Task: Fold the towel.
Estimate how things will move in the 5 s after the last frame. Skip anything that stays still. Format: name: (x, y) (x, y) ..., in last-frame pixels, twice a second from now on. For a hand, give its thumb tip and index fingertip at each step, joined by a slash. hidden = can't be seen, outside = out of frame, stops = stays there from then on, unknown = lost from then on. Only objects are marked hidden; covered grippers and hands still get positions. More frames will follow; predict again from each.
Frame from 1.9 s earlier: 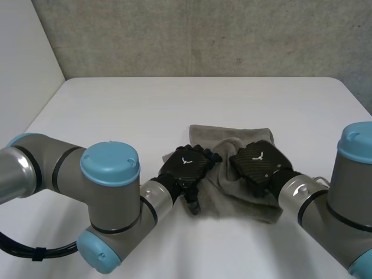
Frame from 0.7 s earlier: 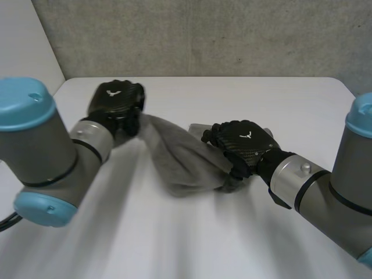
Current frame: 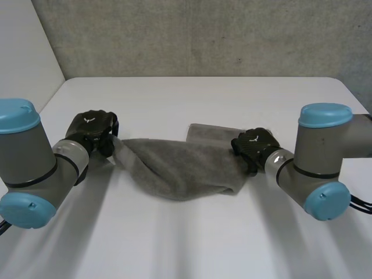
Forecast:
gray towel: (192, 163) (195, 113) (199, 138) (202, 163) (203, 178) (199, 174) (196, 169) (199, 167) (207, 159) (215, 151) (213, 75)
left hand: (108, 153)/(115, 135) (94, 103)/(102, 83) (104, 126)/(111, 103) (113, 149)/(120, 123) (122, 180)/(132, 147) (129, 198)/(145, 160) (132, 179)/(145, 152) (131, 177)/(144, 150) (116, 151)/(128, 129) (101, 125)/(112, 107) (81, 46)/(91, 40)
right hand: (252, 173)/(236, 152) (280, 87)/(263, 67) (284, 123)/(263, 96) (288, 159)/(264, 125) (289, 199)/(264, 160) (285, 218)/(261, 179) (289, 190)/(273, 171) (299, 156)/(289, 138) (310, 139)/(294, 122) (321, 123)/(300, 105) (325, 47)/(309, 40)

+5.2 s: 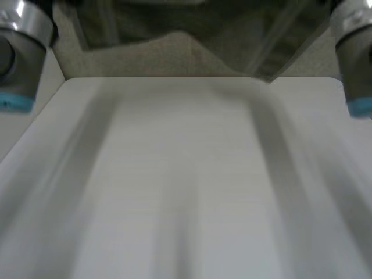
gray towel: (209, 26) (193, 137) (196, 151) (193, 153) stops
left hand: (73, 0)/(81, 0) (100, 157)/(110, 133) (89, 183)/(106, 163) (97, 167)/(114, 138) (88, 162)/(105, 131) (81, 178)/(101, 153) (81, 185)/(102, 156) (85, 179)/(104, 154) (87, 176)/(104, 154) (89, 176)/(106, 155) (90, 175)/(105, 155)
right hand: (325, 0)/(314, 0) (286, 164)/(266, 143) (319, 174)/(298, 155) (304, 182)/(284, 164) (303, 185)/(283, 167) (301, 189)/(282, 170) (297, 194)/(278, 175) (296, 196)/(276, 178) (294, 198)/(273, 180) stops

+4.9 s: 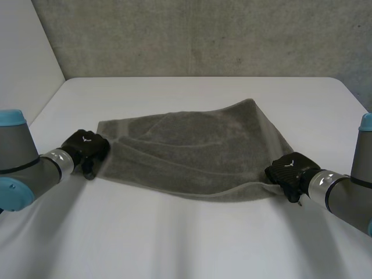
gray towel: (194, 153) (194, 153) (194, 152) (199, 140) (215, 97) (209, 57) (196, 124) (204, 142) (208, 156) (207, 150) (206, 149)
left hand: (90, 177)/(105, 155) (89, 170)/(104, 156) (89, 168)/(104, 154) (80, 149)/(93, 135) (47, 79)/(59, 61) (61, 23)/(70, 10) (90, 135)/(100, 119) (66, 133)/(78, 114) (102, 137)/(111, 119) (110, 142)/(120, 104) (114, 145)/(129, 97)
right hand: (293, 200)/(273, 181) (291, 201)/(271, 183) (291, 198)/(272, 179) (312, 158)/(294, 138) (365, 63)/(350, 42) (350, 15)/(339, 7) (314, 140)/(293, 120) (344, 134)/(319, 113) (308, 148)/(290, 127) (302, 142)/(287, 108) (304, 143)/(288, 103)

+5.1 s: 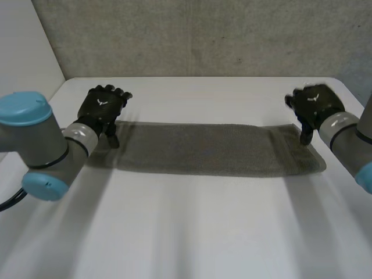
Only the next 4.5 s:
gray towel: (206, 149) (206, 149) (259, 155) (221, 156) (214, 157) (214, 157) (212, 157) (211, 157) (213, 158) (234, 165)
left hand: (115, 146)/(130, 96) (116, 164)/(128, 112) (115, 160)/(126, 105) (122, 152)/(133, 95) (153, 158)/(172, 101) (195, 172)/(219, 121) (191, 174)/(211, 126) (176, 173)/(188, 126) (158, 170)/(164, 122) (132, 162)/(137, 102)
right hand: (305, 143)/(288, 102) (309, 173)/(295, 158) (371, 138)/(371, 119) (218, 171)/(197, 147) (255, 188)/(233, 146) (272, 196)/(249, 150) (272, 195)/(251, 155) (272, 191)/(253, 160) (277, 188)/(260, 164) (303, 185)/(279, 163)

